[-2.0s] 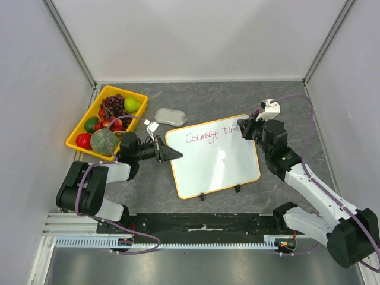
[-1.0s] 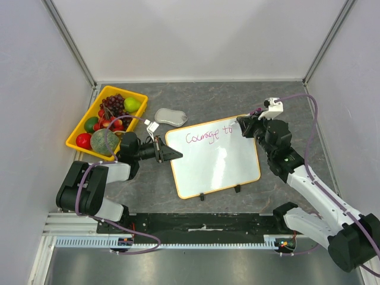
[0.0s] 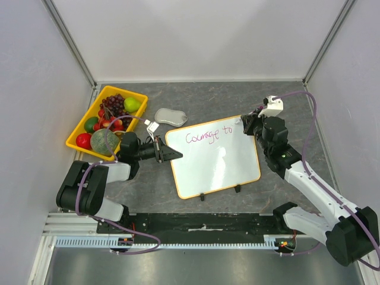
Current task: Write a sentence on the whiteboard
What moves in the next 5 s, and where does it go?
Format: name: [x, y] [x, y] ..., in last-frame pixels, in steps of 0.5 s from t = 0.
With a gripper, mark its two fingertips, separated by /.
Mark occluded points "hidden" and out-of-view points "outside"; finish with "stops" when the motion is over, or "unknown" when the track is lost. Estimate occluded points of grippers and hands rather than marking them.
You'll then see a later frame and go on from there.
robot's right gripper: [245, 116]/[245, 116] [246, 120]/[246, 120] [246, 123]/[246, 123] [244, 120]/[245, 120] [247, 119]/[247, 119] [248, 120]/[248, 120] [245, 122]/[245, 122] [249, 119]/[249, 119] [248, 121]/[248, 121] [252, 120]/[252, 120] [251, 117]/[251, 117]

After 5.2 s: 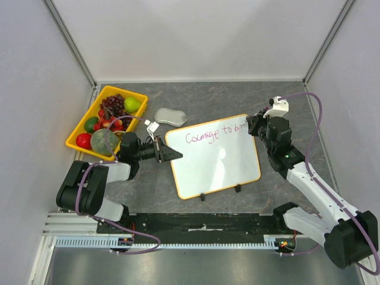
white marker with magenta cap: [255, 116] [255, 118] [255, 120] [256, 121] [260, 119] [255, 120] [235, 127] [212, 141] [199, 150] stops
robot's right gripper: [250, 117]/[250, 117] [249, 121]/[249, 121] [249, 121]/[249, 121] [251, 123]/[251, 123] [256, 122]/[256, 122] [251, 119]/[251, 119] [227, 129]/[227, 129] [206, 143]/[206, 143] [195, 150]/[195, 150] stops

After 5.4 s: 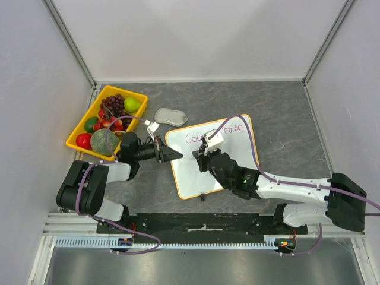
white marker with magenta cap: [198, 151] [201, 153] [202, 153] [201, 150] [201, 150] [201, 149] [201, 151] [201, 153] [204, 150] [206, 148] [208, 146]
robot's right gripper: [196, 151]/[196, 151] [199, 153]/[199, 153] [200, 152]/[200, 152] [199, 150]/[199, 150] [199, 150]/[199, 150] [199, 149]/[199, 149] [199, 150]/[199, 150] [199, 153]/[200, 153] [198, 158]/[198, 158] [198, 155]/[198, 155] [204, 146]/[204, 146]

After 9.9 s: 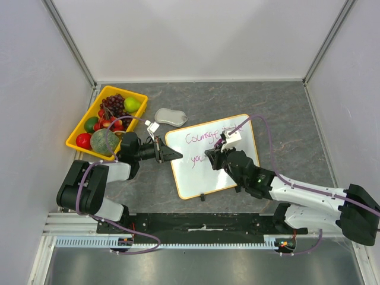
white marker with magenta cap: [213, 149] [214, 145] [213, 147] [214, 148] [215, 149] [216, 148] [216, 148] [217, 147] [219, 146] [223, 154] [228, 169]
robot's left gripper: [182, 156]/[182, 156] [182, 156]/[182, 156] [182, 156]/[182, 156] [181, 156]/[182, 156] [182, 156]/[182, 156] [182, 156]/[182, 156] [182, 156]/[182, 156] [182, 156]/[182, 156] [182, 156]/[182, 156] [181, 155]/[182, 156] [173, 152]/[181, 157]
robot's right gripper: [208, 150]/[208, 150] [210, 145]/[210, 145] [209, 147]/[209, 147] [210, 150]/[210, 150] [211, 151]/[211, 151] [213, 148]/[213, 148] [213, 149]/[213, 149] [212, 148]/[212, 148] [216, 147]/[216, 147] [216, 149]/[216, 149] [222, 164]/[222, 164]

